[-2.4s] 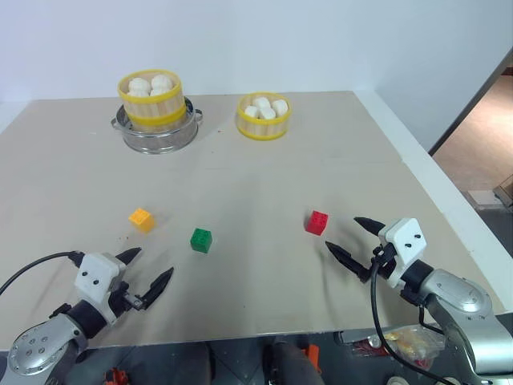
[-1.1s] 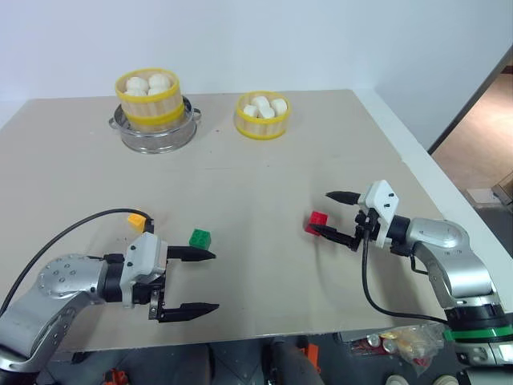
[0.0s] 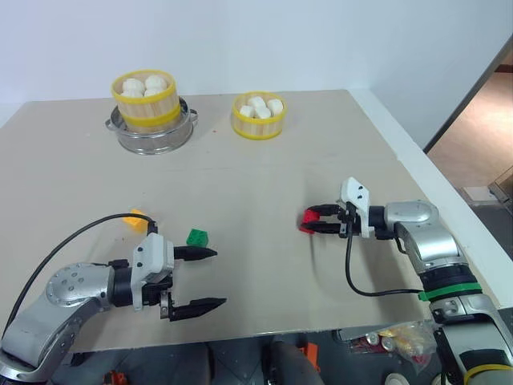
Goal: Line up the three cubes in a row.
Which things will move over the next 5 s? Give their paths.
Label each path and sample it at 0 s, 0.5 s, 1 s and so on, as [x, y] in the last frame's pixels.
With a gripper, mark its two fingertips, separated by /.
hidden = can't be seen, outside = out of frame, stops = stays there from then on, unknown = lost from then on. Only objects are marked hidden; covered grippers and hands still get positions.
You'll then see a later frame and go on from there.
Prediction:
red cube: [309, 221] [276, 228] [264, 233] [265, 233] [262, 233] stops
green cube: [197, 241] [195, 241] [193, 241] [193, 242] [189, 242] [188, 242] [190, 240] [202, 240] [216, 240] [225, 240] [224, 238]
yellow cube: [135, 221] [133, 223] [131, 225] [131, 225] [129, 226] hidden [125, 225] hidden hidden hidden hidden
left gripper: [218, 253]/[227, 299] [203, 241]/[223, 278] [195, 240]/[219, 273] [191, 237]/[212, 270] [177, 225]/[180, 263] [185, 222]/[180, 257] [192, 227]/[189, 249] [204, 229]/[204, 247] [217, 229]/[220, 246] [224, 225]/[229, 243] [215, 208]/[222, 232]
right gripper: [307, 209]/[301, 225] [269, 217]/[270, 235] [254, 222]/[260, 244] [255, 212]/[262, 247] [256, 194]/[259, 232] [262, 191]/[262, 231] stops

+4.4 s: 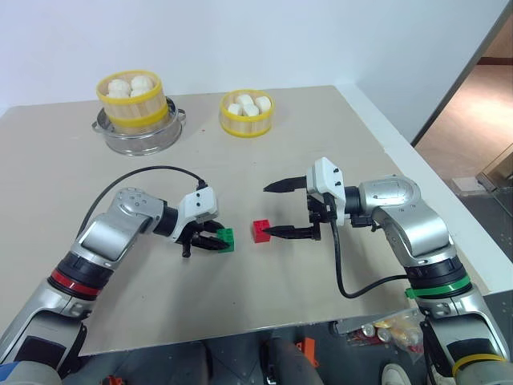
yellow cube: hidden hidden [126, 223] [126, 224] [125, 225] [133, 230] [142, 238] [159, 250] [175, 246] [180, 249] [179, 254]
left gripper: [225, 229]/[230, 245] [217, 211]/[224, 234] [209, 194]/[217, 223] [175, 189]/[192, 213] [124, 192]/[153, 205] [133, 209]/[156, 222] [149, 226]/[163, 240] [172, 246]/[177, 261] [188, 242]/[190, 258] [194, 242]/[194, 263] [190, 238]/[190, 268]
right gripper: [263, 190]/[262, 230] [265, 191]/[263, 230] [266, 192]/[265, 230] [268, 193]/[266, 230] [271, 194]/[268, 231] [271, 193]/[269, 229] [271, 190]/[268, 226] [272, 187]/[268, 223] [275, 188]/[271, 224] stops

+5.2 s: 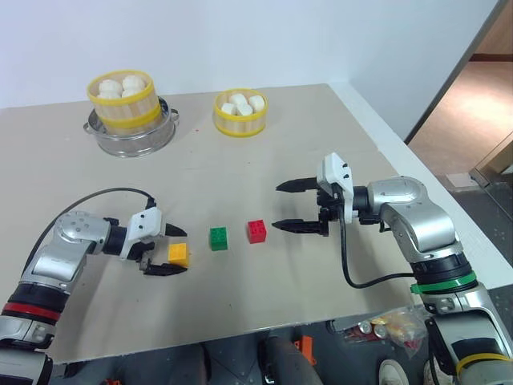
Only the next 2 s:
yellow cube: [179, 255] [180, 253] [179, 246] stops
left gripper: [188, 235]/[188, 269] [188, 233]/[190, 266] [185, 227]/[189, 258] [184, 221]/[188, 253] [184, 216]/[188, 249]

